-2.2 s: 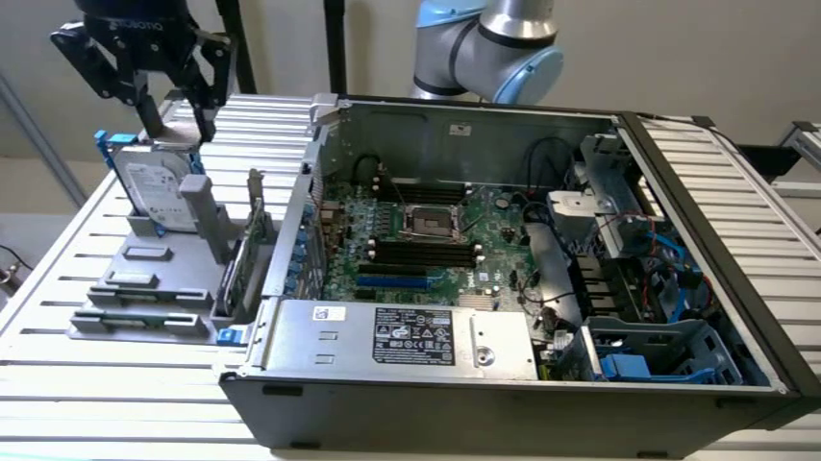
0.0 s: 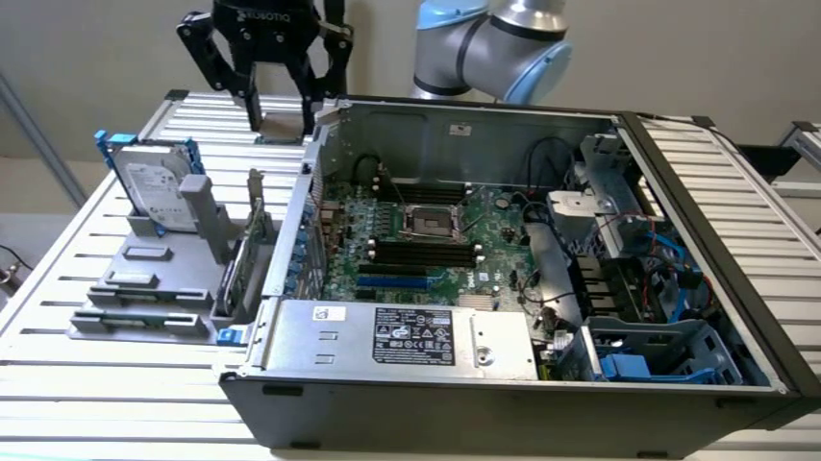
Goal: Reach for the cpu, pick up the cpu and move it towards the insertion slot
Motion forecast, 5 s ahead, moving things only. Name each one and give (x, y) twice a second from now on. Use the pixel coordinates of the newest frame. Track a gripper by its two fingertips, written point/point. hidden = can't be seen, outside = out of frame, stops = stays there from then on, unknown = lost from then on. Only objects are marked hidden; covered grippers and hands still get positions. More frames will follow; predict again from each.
silver CPU chip: (281, 129) (301, 129) (324, 129) (348, 129) (371, 133) (394, 136) (417, 140) (429, 139) (436, 133) (442, 131) (445, 131)
gripper: (305, 131)/(259, 128) (328, 131)/(283, 128) (351, 132)/(306, 129) (374, 133)/(329, 130) (396, 136)/(352, 134) (417, 140)/(375, 138) (438, 144)/(396, 142) (449, 143)/(409, 141) (455, 137)/(416, 135) (460, 135)/(423, 133) (463, 135)/(427, 133)

